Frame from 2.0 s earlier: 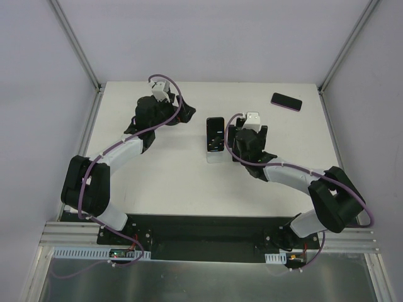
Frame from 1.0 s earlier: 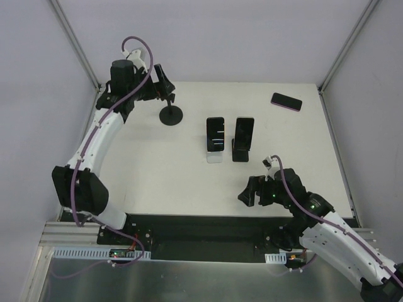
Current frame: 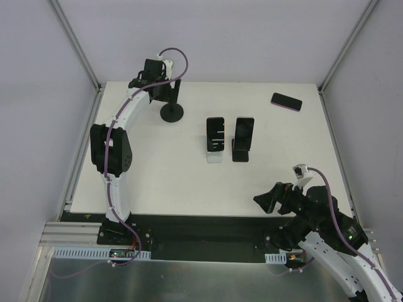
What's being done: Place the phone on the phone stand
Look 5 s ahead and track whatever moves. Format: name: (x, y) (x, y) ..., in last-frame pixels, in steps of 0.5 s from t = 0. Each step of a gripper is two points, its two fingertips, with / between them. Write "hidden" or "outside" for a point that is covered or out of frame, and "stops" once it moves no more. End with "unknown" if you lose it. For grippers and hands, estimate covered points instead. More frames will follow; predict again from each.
black phone stand with round base: (171, 108) (172, 108) (172, 108) (171, 128) (170, 159) (171, 167) stops
robot's left gripper: (157, 95)/(176, 99) (162, 96)/(183, 99) (162, 95)/(177, 96) (155, 109)/(171, 111) (158, 153)/(175, 154) (163, 161)/(180, 162) (161, 155)/(184, 157) (166, 143)/(187, 151) (169, 140)/(189, 150) (175, 145)/(194, 155) (175, 144)/(194, 155)
robot's right gripper: (255, 198)/(271, 195) (255, 197)/(271, 195) (256, 197)/(272, 197) (244, 197)/(261, 197) (214, 197)/(221, 193) (191, 181)/(191, 181) (243, 148)/(263, 151) (295, 106)/(309, 121) (300, 93)/(304, 102) (303, 88)/(305, 95) (295, 92)/(296, 99)

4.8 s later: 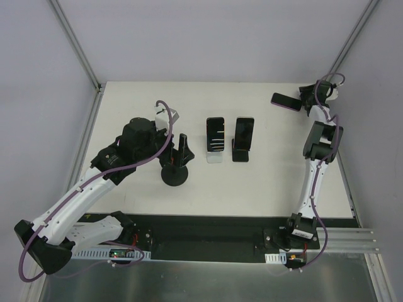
black phone with purple case: (286, 101) (280, 104) (279, 104) (279, 104) (279, 104) (278, 104) (276, 103) stops
robot's right gripper: (300, 88)/(301, 95) (288, 94)/(292, 107) (275, 97)/(290, 104) (271, 106)/(288, 104) (273, 107)/(290, 105) (275, 104)/(290, 108) (261, 113)/(279, 112) (264, 112)/(282, 113) (265, 103)/(281, 110) (261, 96)/(275, 105) (264, 93)/(281, 98)

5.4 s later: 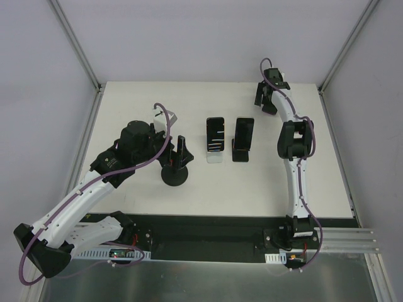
black phone with purple case: (273, 103) (273, 103) (273, 103) (273, 103) (273, 103) (274, 103) (276, 103) (276, 103) (276, 102) (271, 101) (249, 97)
robot's right gripper: (262, 105)/(280, 108) (265, 102)/(281, 105) (260, 104)/(273, 102) (264, 104)/(266, 103) (258, 103)/(259, 102) (267, 106)/(268, 105) (269, 109)/(286, 106) (264, 109)/(282, 109) (268, 112)/(286, 112) (271, 111)/(286, 113) (275, 117)/(277, 117)

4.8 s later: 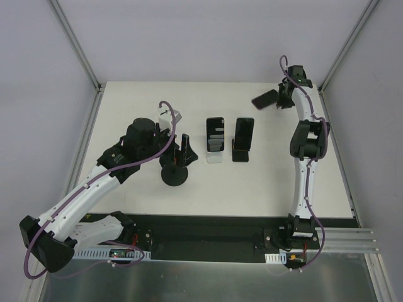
black phone with purple case: (265, 99) (234, 94) (233, 94) (232, 93) (228, 92) (227, 91) (228, 93) (241, 101) (261, 127) (271, 154) (260, 169)
robot's left gripper: (180, 146)/(198, 156) (178, 146)/(195, 155) (170, 133)/(187, 132) (164, 118)/(176, 108) (165, 117)/(175, 108) (165, 119)/(175, 110) (166, 119)/(176, 110) (167, 120)/(176, 112) (168, 132)/(177, 126) (189, 142)/(198, 143) (225, 143)/(234, 152)
robot's right gripper: (278, 108)/(281, 108) (268, 120)/(273, 122) (250, 97)/(258, 106) (237, 92)/(240, 103) (234, 90)/(235, 101) (232, 89)/(233, 95) (230, 93)/(230, 93) (243, 100)/(244, 101) (269, 126)/(270, 126) (278, 154)/(278, 155) (266, 170)/(267, 170)

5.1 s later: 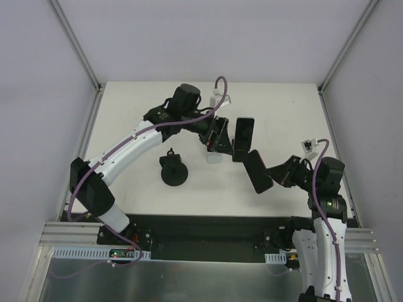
black phone with purple case: (258, 171) (246, 168) (239, 167) (222, 157) (202, 145) (182, 133) (181, 133) (180, 132) (182, 136) (193, 145) (189, 154)
robot's left gripper: (226, 143)/(235, 152) (235, 152)/(239, 157) (236, 163)/(236, 163) (205, 147)/(206, 147) (184, 141)/(185, 142) (179, 137)/(180, 138) (178, 139)/(179, 139) (177, 138)/(178, 139) (173, 143)/(186, 155) (171, 128)/(185, 142) (189, 144)/(197, 148)
robot's right gripper: (265, 170)/(265, 170) (254, 166)/(255, 166) (249, 163)/(249, 162) (243, 147)/(249, 155) (194, 131)/(201, 144) (185, 123)/(193, 138) (178, 123)/(186, 138) (176, 123)/(183, 137) (177, 128)/(188, 137) (182, 149)/(195, 138) (178, 160)/(191, 143)

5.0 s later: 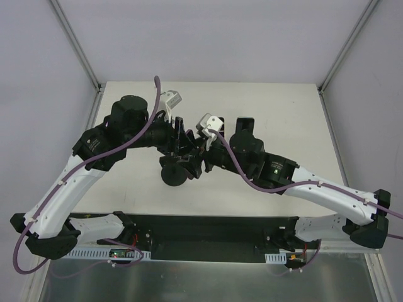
black phone with purple case: (189, 154) (179, 154) (145, 149) (138, 151) (140, 153) (144, 155) (157, 158) (175, 164) (189, 176) (202, 183) (206, 179)
black phone stand with round base: (173, 169) (173, 169) (173, 169) (173, 169) (173, 169) (173, 171) (179, 179) (196, 183) (197, 184) (191, 190) (190, 192)
robot's left gripper: (189, 144)/(197, 148) (183, 146)/(184, 147) (138, 140)/(139, 141) (138, 147)/(139, 147) (140, 149)/(141, 150) (143, 151)/(144, 151) (154, 152)/(155, 152) (182, 157)/(183, 158) (188, 171)/(188, 173) (201, 179)/(200, 180) (207, 175)/(207, 176)
robot's right gripper: (178, 160)/(191, 143) (182, 164)/(199, 143) (187, 166)/(204, 152) (176, 165)/(185, 160) (176, 162)/(185, 157) (177, 160)/(182, 157) (186, 162)/(186, 162) (212, 169)/(212, 169) (210, 169)/(210, 168) (201, 172)/(201, 172) (200, 173)/(200, 173)

